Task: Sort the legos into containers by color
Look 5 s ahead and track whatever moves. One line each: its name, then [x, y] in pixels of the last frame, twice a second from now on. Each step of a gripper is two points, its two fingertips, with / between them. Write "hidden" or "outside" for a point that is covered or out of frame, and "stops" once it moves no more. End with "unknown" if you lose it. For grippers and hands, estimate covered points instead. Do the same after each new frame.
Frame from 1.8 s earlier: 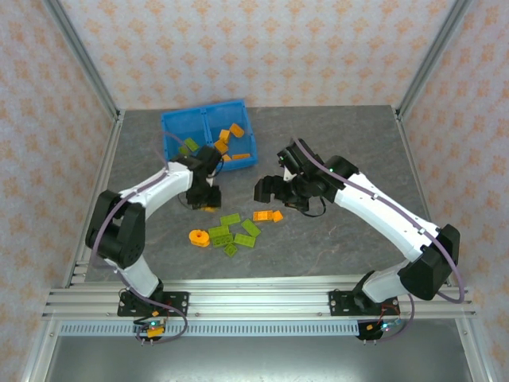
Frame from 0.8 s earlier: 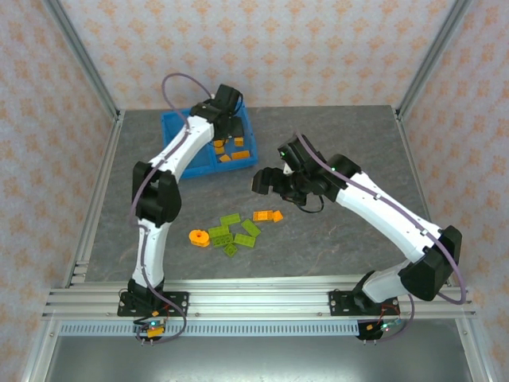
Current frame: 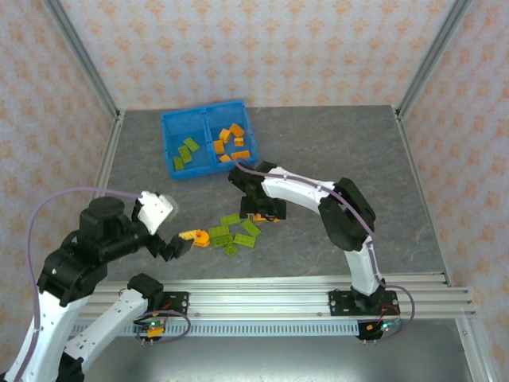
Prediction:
long orange brick: [263, 216] [260, 216] hidden hidden hidden hidden [231, 146] stops
small orange brick: [277, 216] [285, 211] [289, 208] [289, 208] [289, 208] [289, 208] [289, 208] [289, 208] [290, 201] [290, 195] hidden
robot's left gripper: [172, 202]/[195, 229] [182, 208]/[202, 235] [181, 207]/[201, 236] [184, 205]/[202, 237] [186, 210]/[204, 241] [185, 210]/[203, 240] [186, 211]/[204, 241] [190, 222]/[204, 254] [188, 226]/[202, 258] [191, 222]/[204, 255] [179, 210]/[198, 240]
robot's right gripper: [252, 216]/[277, 217] [254, 218]/[271, 219] [249, 199]/[265, 201] [224, 131]/[238, 138] [217, 136]/[231, 146] [216, 109]/[230, 119] [282, 186]/[305, 185] [286, 215]/[302, 211] [287, 211]/[296, 210] [263, 173]/[271, 172] [226, 138]/[234, 140]

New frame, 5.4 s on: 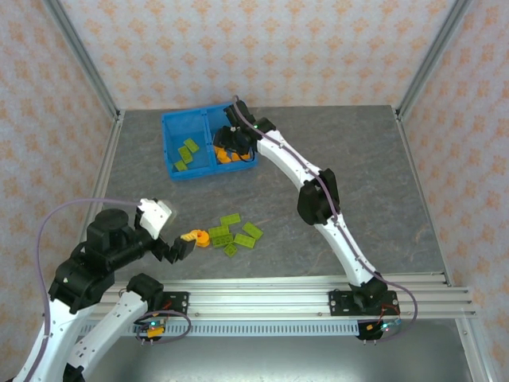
long green brick: [230, 220] [230, 220] [229, 220] [228, 220] [227, 217] [225, 205] [214, 184] [201, 161] stops
robot's left gripper: [171, 208]/[196, 232] [175, 206]/[205, 206] [203, 217]/[231, 213] [215, 220]/[239, 216] [218, 220]/[237, 219] [219, 212]/[235, 212] [173, 149]/[188, 142] [177, 150]/[194, 140] [175, 131]/[201, 126] [178, 214]/[196, 245] [192, 231]/[200, 266]
robot's right gripper: [217, 144]/[230, 148] [229, 131]/[243, 134] [293, 179]/[317, 186] [305, 181]/[330, 190] [293, 206]/[315, 211] [289, 216]/[310, 221] [279, 209]/[300, 214] [276, 201]/[298, 207] [257, 220]/[278, 217] [245, 229]/[262, 224] [246, 232]/[260, 227]

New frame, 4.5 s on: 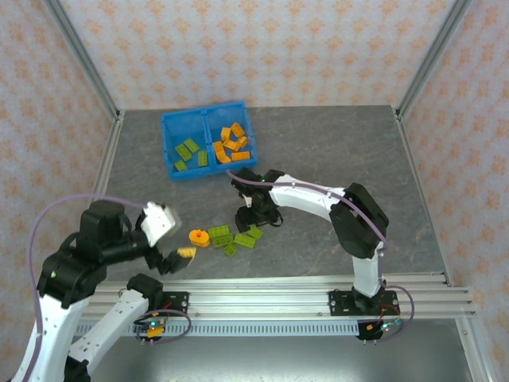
long green brick: [252, 230] [254, 227] [255, 225] hidden hidden [185, 162] stops
robot's left gripper: [178, 215]/[195, 247] [192, 231]/[200, 266] [177, 218]/[194, 252] [168, 213]/[190, 245] [175, 223]/[193, 256] [171, 219]/[193, 245] [160, 201]/[192, 202] [199, 221]/[230, 227] [217, 246]/[246, 242] [214, 252]/[234, 249] [221, 252]/[233, 250]
robot's right gripper: [244, 229]/[262, 224] [246, 232]/[260, 227] [245, 214]/[252, 211] [180, 141]/[188, 141] [178, 157]/[185, 156] [169, 150]/[185, 148] [214, 120]/[238, 121] [287, 182]/[315, 184] [310, 222]/[339, 224] [313, 231]/[342, 232] [312, 242]/[340, 242]

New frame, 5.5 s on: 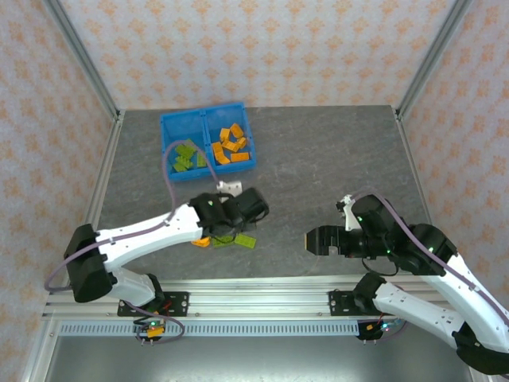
long green brick: [223, 240] [223, 240] [223, 240] [223, 240] [223, 240] [223, 240] [222, 240] [221, 241] [216, 246] [219, 251] [219, 251]
robot's left gripper: [237, 219]/[247, 217] [209, 157]/[218, 154] [189, 138]/[198, 133] [185, 134]/[199, 127] [234, 179]/[255, 178] [240, 230]/[260, 236] [235, 231]/[255, 240] [236, 236]/[255, 244] [243, 241]/[257, 246] [242, 229]/[253, 232] [191, 138]/[200, 135]
robot's right gripper: [306, 241]/[332, 242] [302, 218]/[329, 221] [284, 204]/[316, 203] [285, 203]/[317, 200] [301, 213]/[331, 211] [313, 218]/[343, 217] [311, 214]/[341, 214] [310, 215]/[340, 215] [310, 220]/[340, 220] [306, 226]/[334, 225] [289, 218]/[318, 217]

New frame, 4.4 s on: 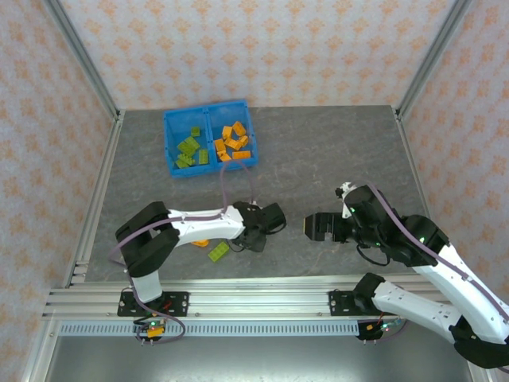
long green brick: [219, 251] [219, 251] [219, 251] [219, 251] [219, 251] [219, 253] [220, 254] [220, 255] hidden [189, 141] [192, 141]
robot's left gripper: [244, 239]/[254, 242] [200, 146]/[210, 143] [186, 141]/[198, 137] [183, 134]/[198, 129] [210, 193]/[228, 196] [217, 239]/[236, 247] [211, 248]/[226, 256] [218, 250]/[226, 254] [206, 162]/[215, 162] [182, 139]/[190, 137] [182, 136]/[195, 132]
robot's right gripper: [308, 224]/[337, 223] [294, 221]/[322, 219] [270, 201]/[300, 198] [265, 201]/[295, 198] [282, 215]/[311, 211] [288, 217]/[316, 213] [289, 216]/[317, 212] [286, 229]/[313, 223] [274, 218]/[301, 212] [264, 202]/[293, 196] [267, 201]/[296, 195]

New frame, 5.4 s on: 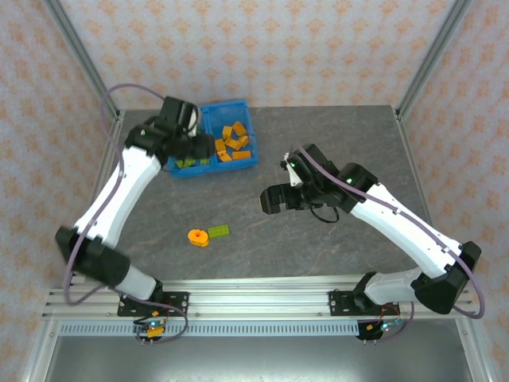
long green brick: [219, 231] [219, 231] hidden hidden hidden hidden hidden [181, 143] stops
robot's left gripper: [192, 148]/[209, 147] [205, 206]/[221, 224] [211, 217]/[223, 238] [216, 227]/[222, 239] [218, 220]/[222, 227] [187, 131]/[195, 133] [179, 134]/[189, 133] [176, 127]/[189, 125] [142, 167]/[164, 163] [146, 249]/[171, 239] [143, 264]/[169, 256]
robot's right gripper: [266, 203]/[295, 198] [276, 209]/[305, 205] [275, 209]/[304, 205] [276, 208]/[305, 204] [276, 208]/[305, 205] [267, 206]/[296, 202] [261, 196]/[291, 193] [256, 195]/[286, 193] [226, 216]/[252, 207] [195, 238]/[216, 224] [190, 241]/[200, 233]

